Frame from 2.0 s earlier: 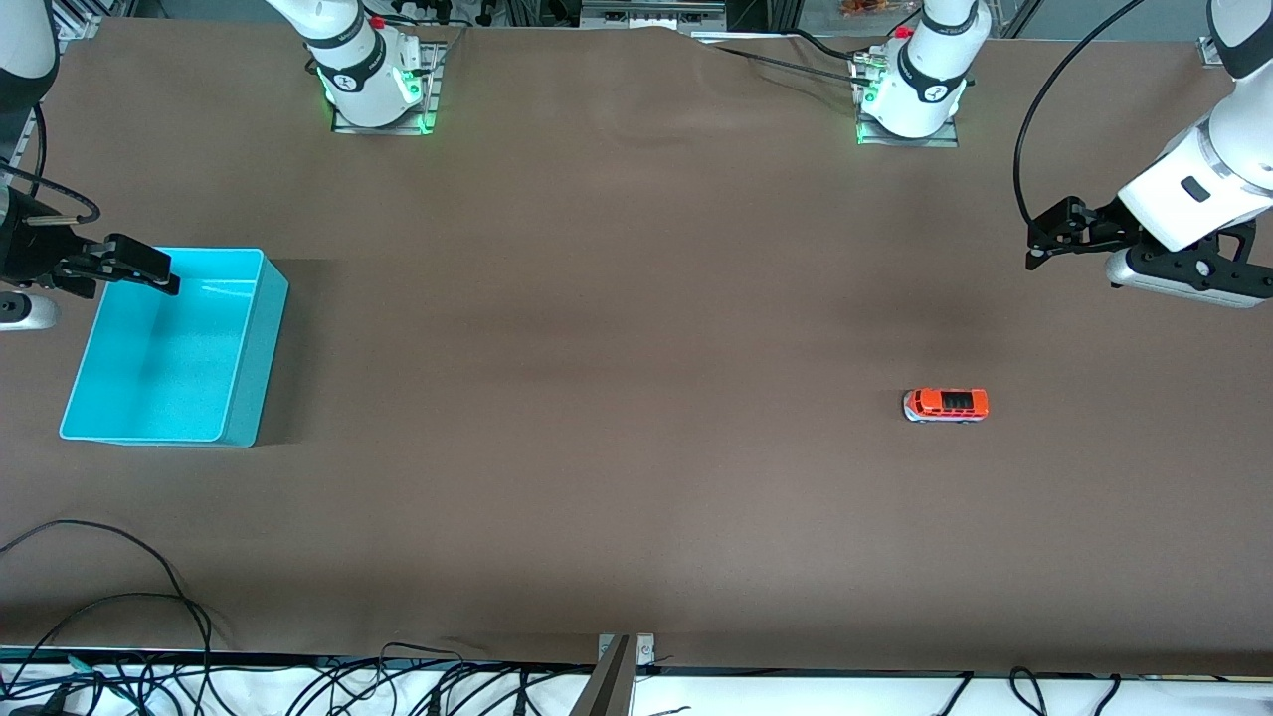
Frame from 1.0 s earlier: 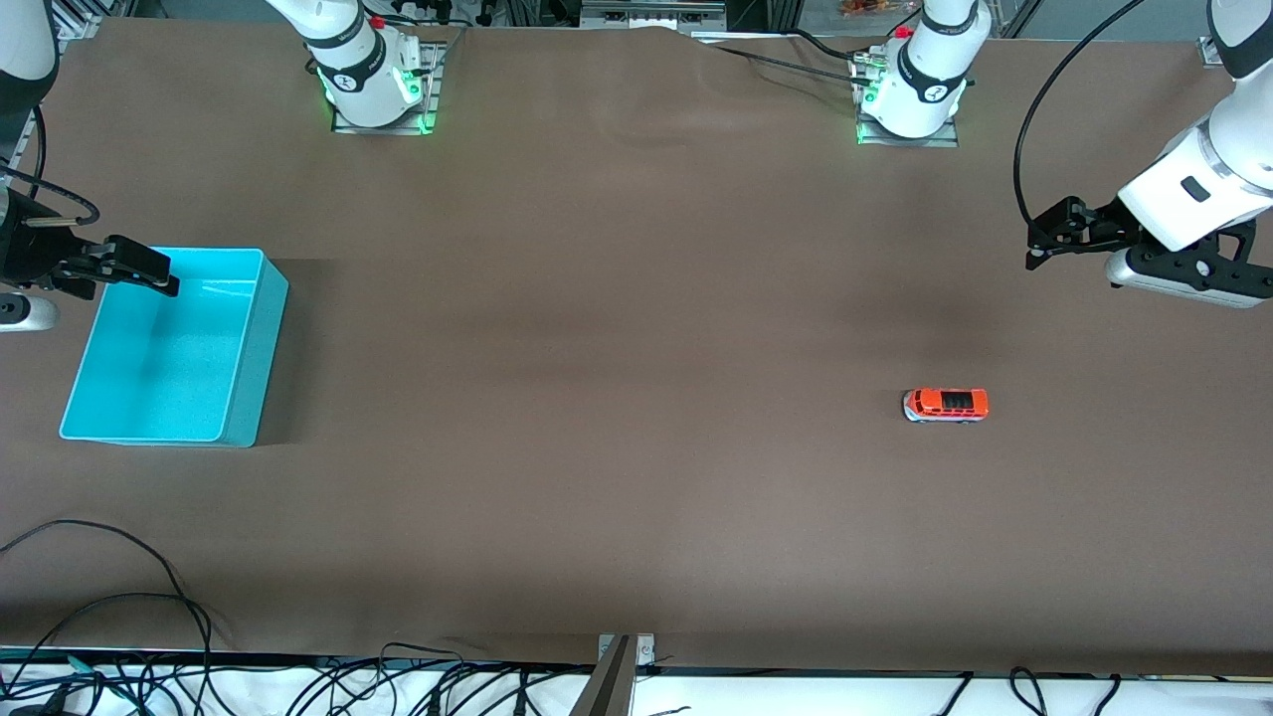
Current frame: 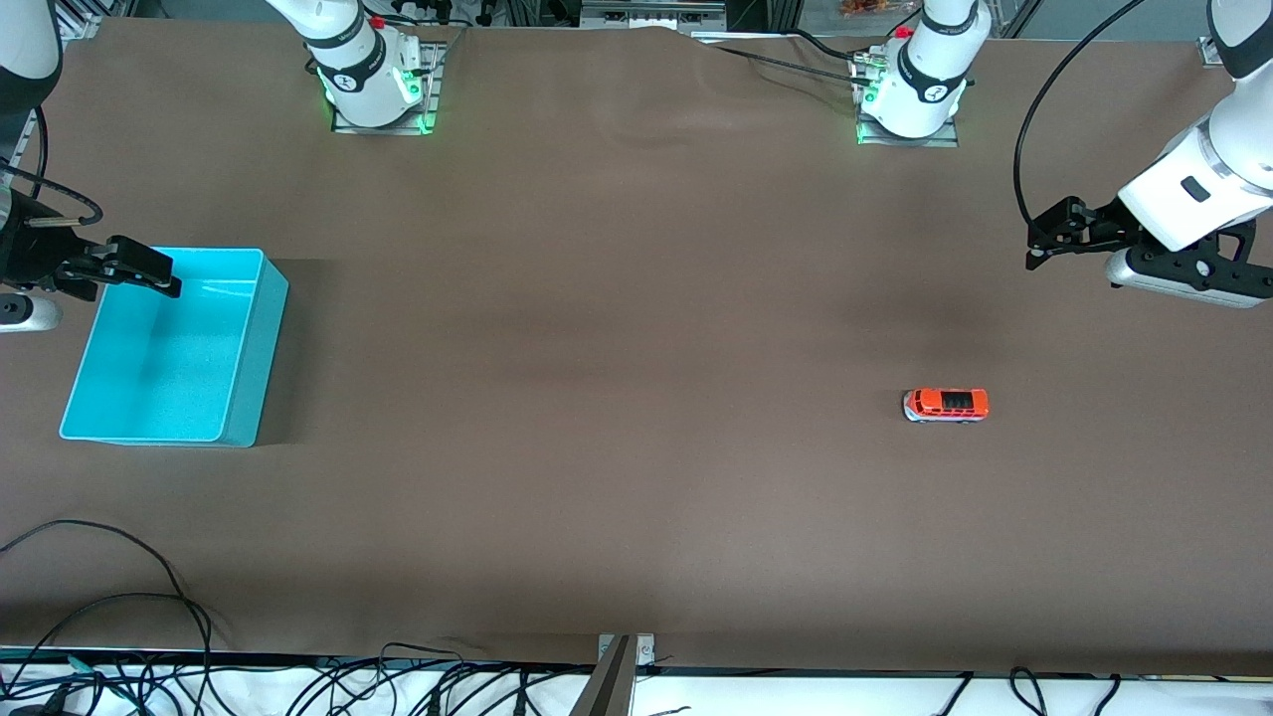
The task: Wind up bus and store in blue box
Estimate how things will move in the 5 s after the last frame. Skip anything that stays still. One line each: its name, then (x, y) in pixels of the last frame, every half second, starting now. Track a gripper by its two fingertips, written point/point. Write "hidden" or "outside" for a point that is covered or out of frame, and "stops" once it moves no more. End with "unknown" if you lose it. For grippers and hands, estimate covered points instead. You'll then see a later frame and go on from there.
robot's left gripper: (1032, 262)/(1110, 278) (1032, 262)/(1110, 278) (1032, 262)/(1110, 278) (1032, 262)/(1110, 278) (1032, 262)/(1110, 278) (1032, 262)/(1110, 278) (1032, 262)/(1110, 278) (1032, 256)/(1107, 287) (1045, 259)/(1108, 308) (1055, 271)/(1102, 330) (1013, 305)/(1042, 367)

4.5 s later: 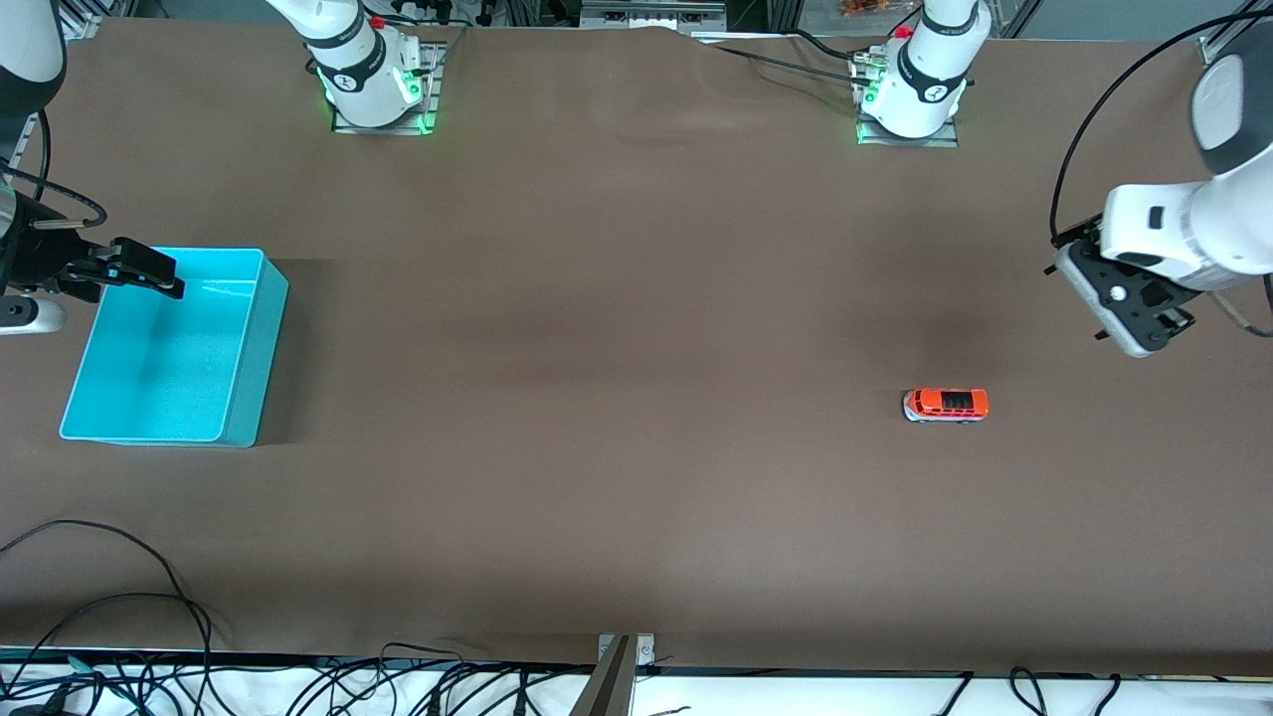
orange toy bus: (945, 406) (945, 406) (945, 406) (945, 406) (945, 406) (945, 406) (942, 406) (945, 406) (970, 404) (1012, 402) (1050, 400)
robot's left gripper: (1055, 271)/(1102, 330) (1013, 306)/(1042, 367) (967, 345)/(981, 403) (960, 365)/(967, 419) (959, 375)/(965, 428) (955, 379)/(962, 430) (947, 390)/(950, 419) (950, 390)/(953, 419) (976, 390)/(981, 418) (1017, 386)/(1023, 415) (1057, 385)/(1063, 414)

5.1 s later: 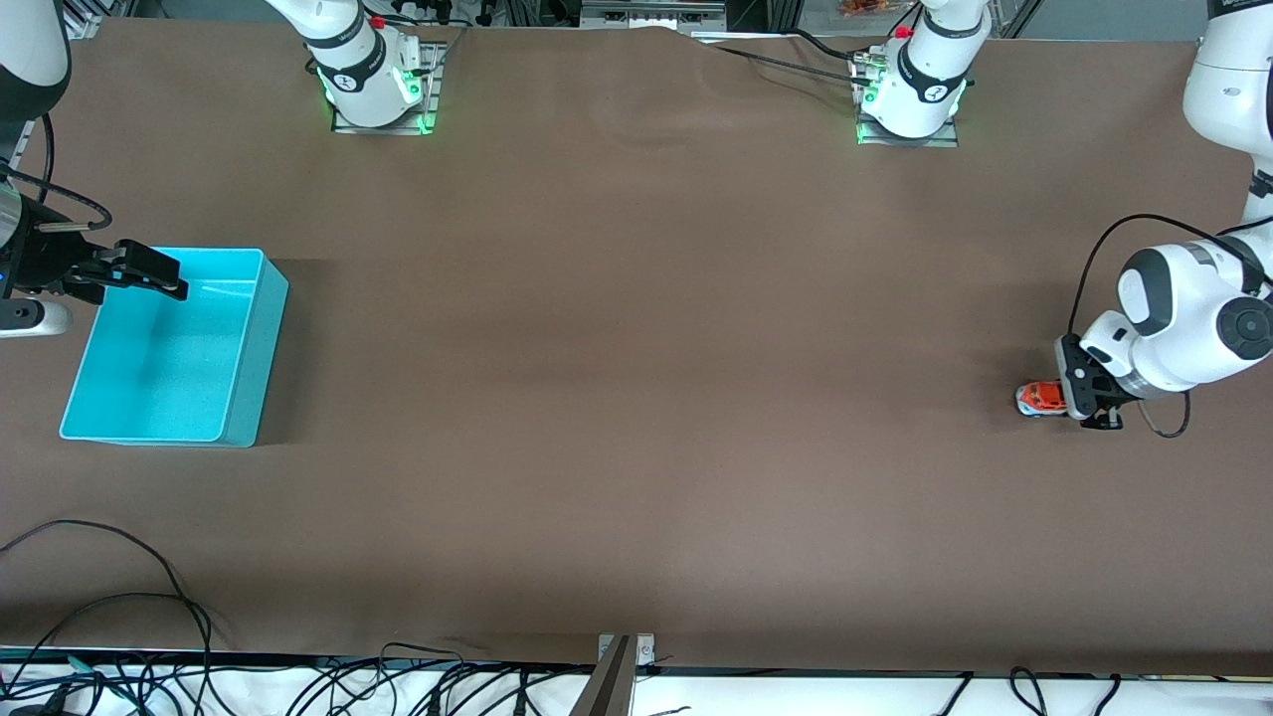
orange toy bus: (1058, 400) (1080, 398) (1088, 397) (1096, 396) (1098, 396) (1075, 396) (961, 396) (736, 394) (442, 393) (309, 392) (309, 393)
robot's left gripper: (1064, 385)/(1071, 413) (1088, 383)/(1096, 411) (1094, 383)/(1101, 411) (1104, 383)/(1111, 411) (1110, 383)/(1117, 411) (1103, 380)/(1107, 423) (1125, 372)/(1132, 424) (1136, 362)/(1151, 418) (1130, 353)/(1150, 414) (1116, 344)/(1141, 406) (1103, 335)/(1138, 396)

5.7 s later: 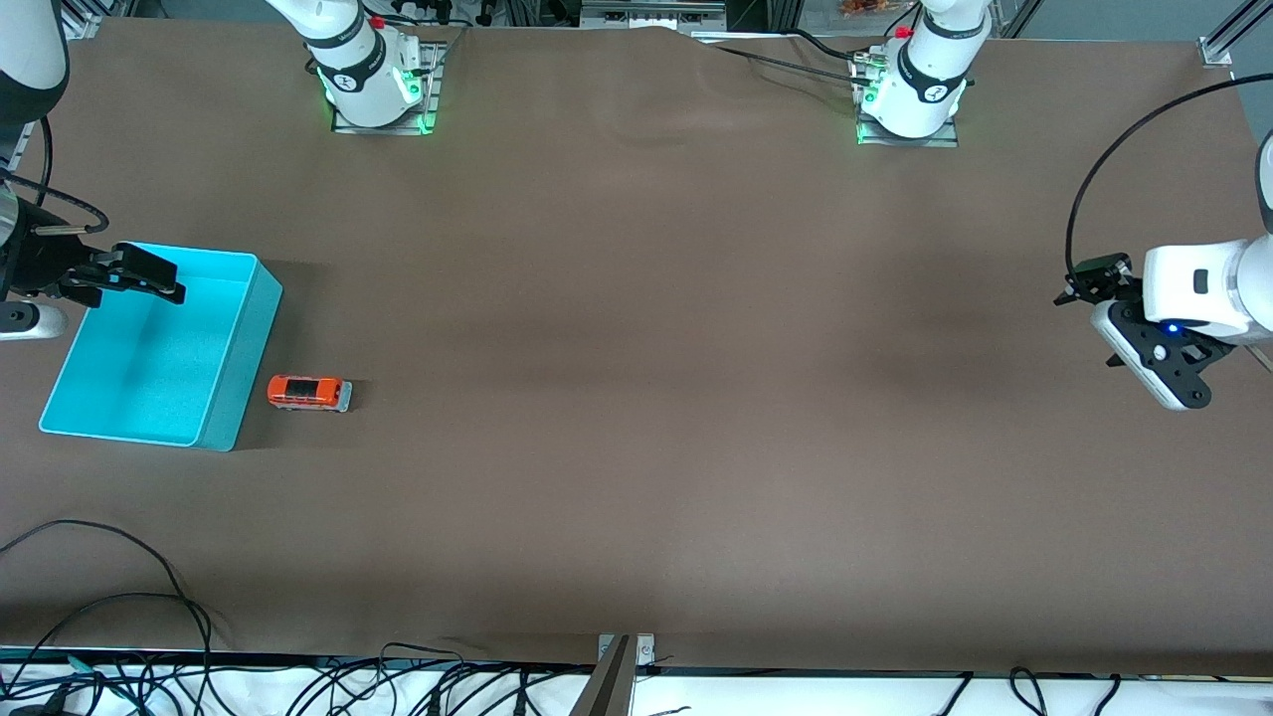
orange toy bus: (310, 394) (310, 394) (310, 394) (310, 394) (310, 394) (310, 394) (310, 393) (308, 388) (267, 373) (200, 350) (133, 327)
robot's left gripper: (1064, 300)/(1112, 356) (1050, 283)/(1105, 335) (1057, 273)/(1126, 318) (1050, 267)/(1130, 297) (1036, 243)/(1118, 261) (1032, 239)/(1110, 257) (1040, 242)/(1119, 259) (1044, 241)/(1124, 259) (1044, 245)/(1123, 263) (1044, 246)/(1124, 262) (1054, 249)/(1135, 255)
robot's right gripper: (103, 299)/(178, 296) (123, 309)/(195, 305) (190, 350)/(253, 346) (267, 368)/(320, 369) (287, 358)/(327, 387) (293, 362)/(311, 406) (294, 360)/(303, 407) (303, 372)/(310, 400) (291, 376)/(301, 402) (242, 364)/(265, 386) (123, 328)/(154, 341)

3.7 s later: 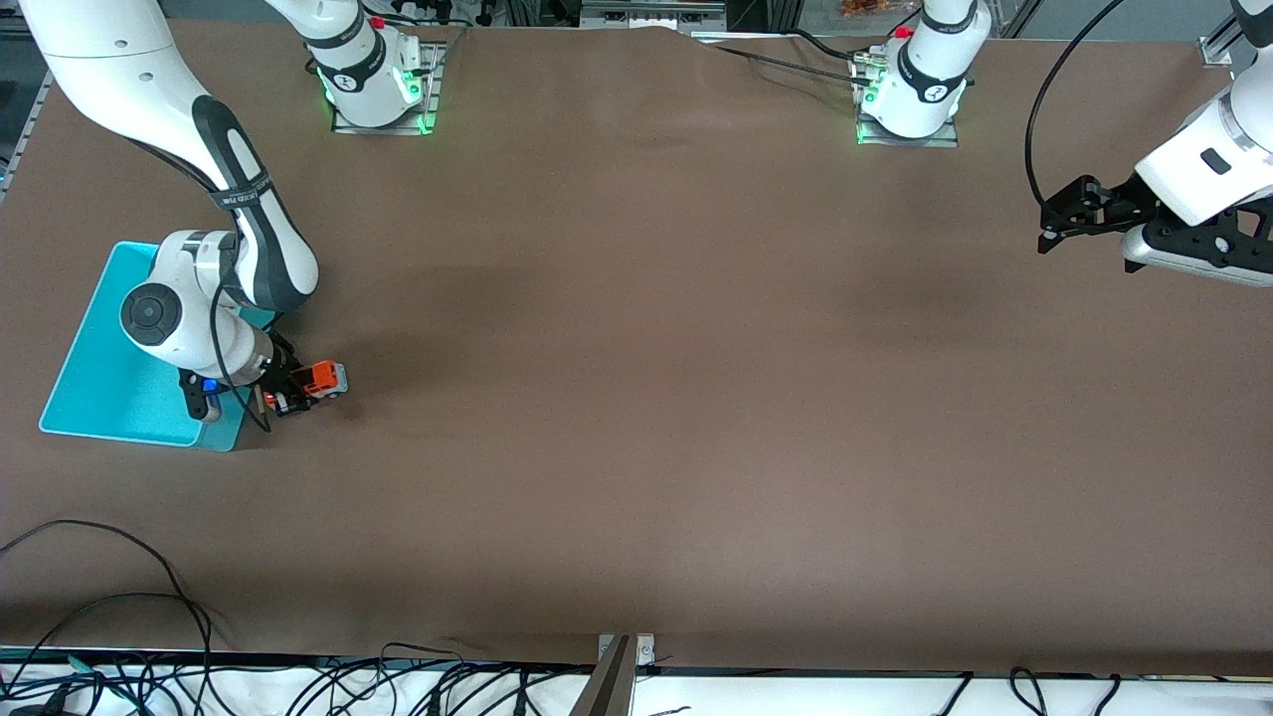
orange toy bus: (306, 386) (239, 363) (172, 341) (106, 318) (122, 308) (135, 311) (146, 318) stops
robot's right gripper: (303, 373)/(310, 400) (278, 381)/(292, 407) (192, 346)/(219, 365) (100, 313)/(131, 323) (119, 304)/(152, 308) (131, 306)/(163, 309) (136, 310)/(169, 315) (106, 303)/(162, 313) (85, 281)/(148, 294) (48, 250)/(114, 268) (93, 205)/(158, 224)

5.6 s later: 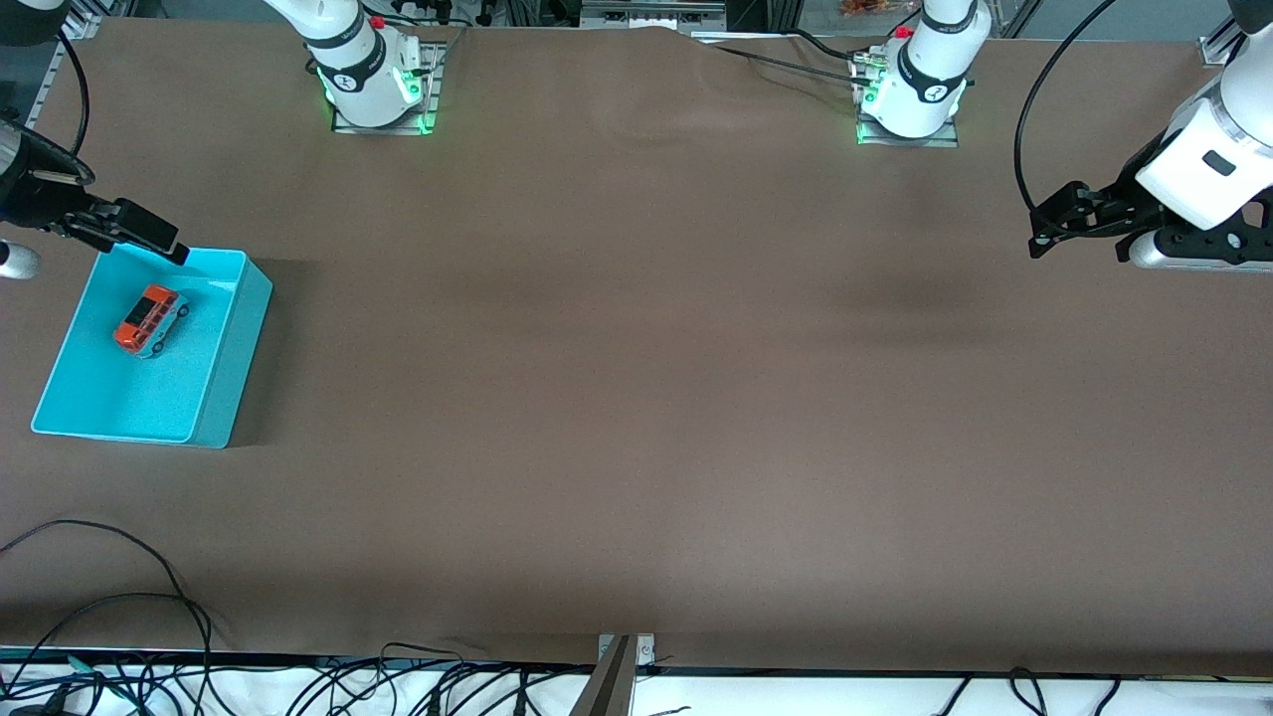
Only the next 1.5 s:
robot's right gripper: (114, 246)/(180, 257) (144, 256)/(213, 259) (127, 249)/(202, 253) (127, 249)/(202, 253)

